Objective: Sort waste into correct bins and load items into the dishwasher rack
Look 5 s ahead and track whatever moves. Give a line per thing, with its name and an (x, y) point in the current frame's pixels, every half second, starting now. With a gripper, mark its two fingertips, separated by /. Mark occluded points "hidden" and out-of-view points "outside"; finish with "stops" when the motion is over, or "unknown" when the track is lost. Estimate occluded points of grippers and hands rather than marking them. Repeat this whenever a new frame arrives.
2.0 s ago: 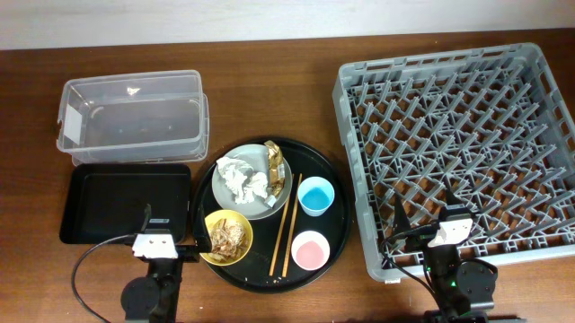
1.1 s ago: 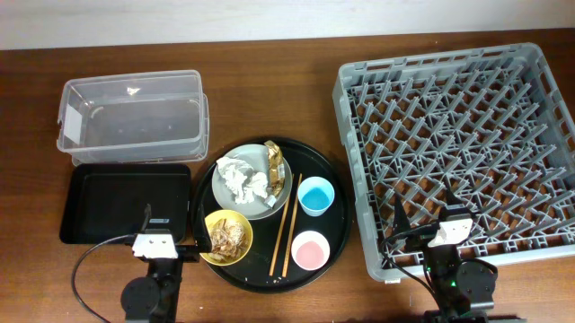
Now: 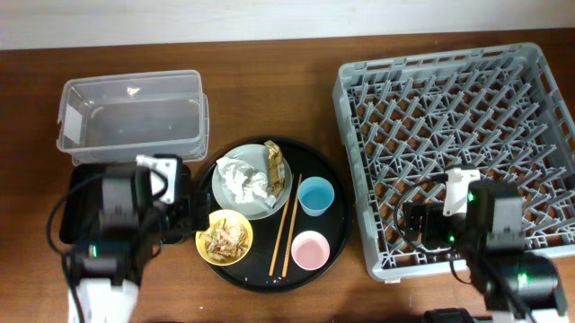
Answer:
large crumpled white napkin: (234, 178) (234, 178) (234, 178) hidden hidden (167, 129) stops
small crumpled white napkin: (256, 187) (256, 187) (256, 187) (256, 187) (253, 181) (236, 160) (203, 128) hidden (190, 116) (190, 116) hidden
gold foil wrapper: (275, 171) (275, 171) (275, 171) (275, 171) (275, 171) (275, 172) (274, 173) (250, 159) (203, 133) (179, 120) hidden
blue cup: (315, 196) (315, 196) (315, 196) (315, 196) (315, 196) (315, 196) (315, 196) (315, 196) (315, 196) (315, 196) (305, 165)
robot's left gripper: (160, 198)/(208, 198) (196, 157)/(235, 160) (232, 186)/(232, 186) (156, 112)/(182, 110) (240, 180)/(263, 184) (192, 117)/(195, 117) (240, 156)/(273, 161) (271, 187)/(271, 187) (149, 107)/(178, 102) (254, 161)/(284, 167) (305, 187)/(305, 187)

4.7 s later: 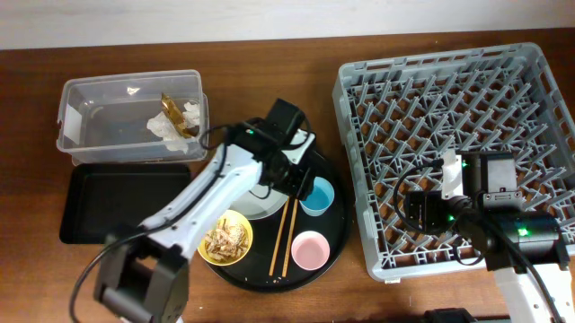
blue cup: (315, 196) (297, 144) (326, 136) (348, 147) (353, 151) (401, 164) (461, 180) (434, 190) stops
pink cup: (310, 250) (310, 250) (310, 250) (310, 250) (310, 250) (310, 250) (310, 250) (310, 250) (310, 250) (308, 248) (290, 162)
robot's left gripper: (283, 180)/(311, 190) (291, 179)/(291, 179) (317, 132)/(317, 132) (339, 145)/(339, 145) (326, 149)/(336, 148) (196, 153)/(218, 149) (171, 157)/(194, 152) (174, 157)/(198, 152) (244, 189)/(272, 195) (293, 235)/(302, 240) (276, 165)/(276, 165)
robot's right gripper: (405, 205)/(454, 204) (411, 203)/(460, 203) (351, 167)/(361, 144) (355, 167)/(355, 145) (354, 161)/(357, 147) (405, 178)/(429, 176) (452, 177)/(478, 183) (424, 179)/(469, 188) (434, 174)/(483, 185) (433, 175)/(483, 185) (430, 168)/(478, 179)

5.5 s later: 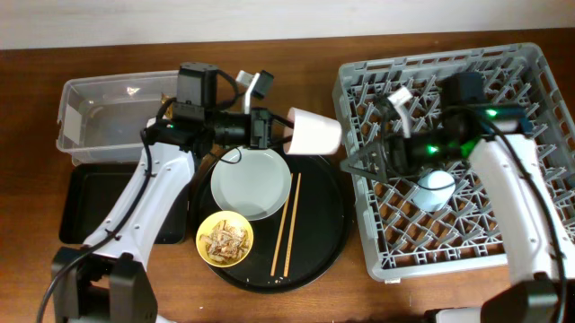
pink cup: (313, 133) (322, 141) (329, 145) (383, 157) (463, 169) (478, 158) (470, 151) (458, 158) (454, 162) stops
robot's left gripper: (303, 132)/(303, 132) (315, 142)/(315, 142) (314, 142)/(316, 142) (231, 161)/(247, 157) (187, 157)/(206, 153) (187, 160)/(206, 155) (187, 163)/(206, 158) (186, 163)/(206, 158) (174, 174)/(196, 169) (146, 191)/(175, 182) (133, 194)/(164, 183)
robot's right gripper: (344, 165)/(356, 155) (320, 163)/(320, 146) (320, 157)/(320, 145) (389, 171)/(405, 170) (454, 176)/(478, 183) (470, 159)/(495, 166) (457, 153)/(480, 160) (445, 151)/(487, 164) (435, 144)/(473, 155) (323, 153)/(360, 145) (297, 213)/(329, 207)

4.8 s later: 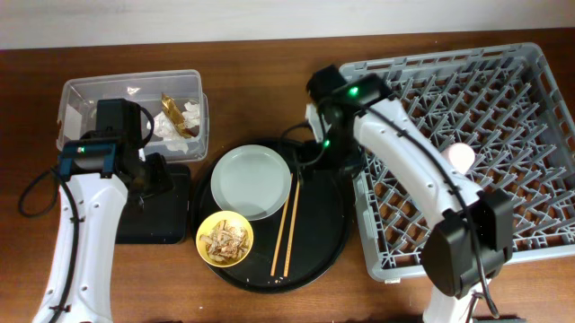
wooden chopstick: (292, 225) (292, 225) (296, 225) (305, 224) (324, 221) (363, 189) (377, 183) (376, 188) stops
wooden chopstick: (282, 225) (282, 225) (285, 226) (292, 229) (292, 229) (292, 229) (292, 229) (294, 229) (299, 228) (303, 228) (324, 217)
yellow bowl: (225, 239) (225, 239) (231, 246) (244, 262) stops
food scraps: (226, 241) (226, 242) (232, 249) (245, 266) stops
pale grey plate: (251, 182) (250, 183) (249, 187) (246, 198) stops
robot's right gripper: (301, 181)/(334, 175) (285, 241)/(317, 233) (301, 240)/(317, 238) (311, 239)/(317, 238) (328, 233)/(328, 233) (384, 176)/(384, 175) (373, 177)/(387, 175) (296, 210)/(334, 198) (289, 245)/(314, 236) (304, 239)/(305, 239) (357, 178)/(357, 178)

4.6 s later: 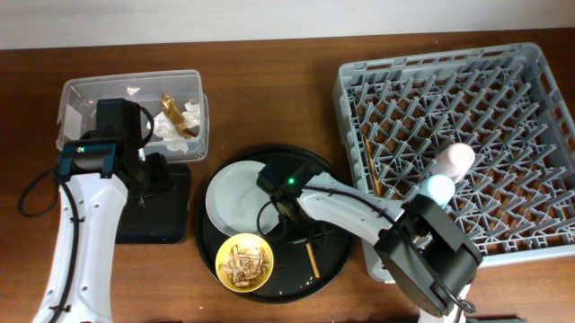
wooden chopstick: (304, 228) (330, 214) (356, 200) (376, 189) stops
yellow bowl: (244, 263) (244, 263) (244, 263) (244, 263) (244, 263) (244, 263) (244, 263) (244, 263) (219, 232) (193, 201) (158, 177)
food scraps: (244, 266) (244, 266) (244, 266) (244, 266) (244, 266) (244, 266) (244, 266) (244, 266) (219, 235) (193, 205) (153, 183)
pale grey plate: (246, 198) (246, 198) (246, 198) (246, 198) (246, 198) (246, 198) (246, 198) (246, 198) (253, 195) (260, 191) (263, 189)
robot's left gripper: (133, 194)/(164, 183) (133, 194)/(164, 183) (133, 194)/(164, 183) (130, 195)/(163, 183) (130, 195)/(163, 183) (178, 194)/(210, 187) (262, 251)/(292, 250) (263, 258)/(275, 257) (262, 255)/(262, 255) (234, 205)/(234, 205) (174, 168)/(174, 168)
robot's right gripper: (307, 240)/(307, 240) (370, 175)/(371, 175) (370, 186)/(388, 182) (294, 209)/(312, 200) (269, 252)/(285, 243) (318, 211)/(339, 206) (382, 199)/(414, 199) stops

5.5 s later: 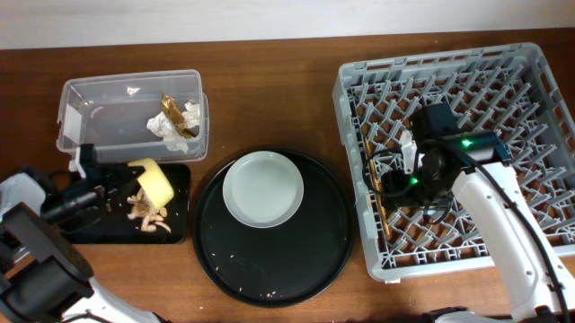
yellow bowl: (151, 182) (138, 179) (143, 175) (183, 176) (245, 178) (259, 180) (262, 183) (277, 167) (357, 89) (470, 64) (445, 90)
food scraps: (148, 211) (138, 209) stops
robot's left gripper: (145, 169)/(145, 169) (131, 168)/(131, 168) (126, 160)/(126, 160) (197, 164)/(197, 164) (279, 185)/(279, 185) (214, 156)/(246, 159) (115, 174)/(153, 160) stops
robot's right gripper: (384, 203)/(415, 203) (384, 204)/(415, 204) (384, 206)/(416, 205) (384, 206)/(416, 206) (384, 206)/(416, 206) (366, 183)/(398, 181) (284, 180)/(309, 175) (288, 188)/(288, 188) (409, 64)/(409, 64) (479, 72)/(479, 72) (458, 93)/(458, 93)

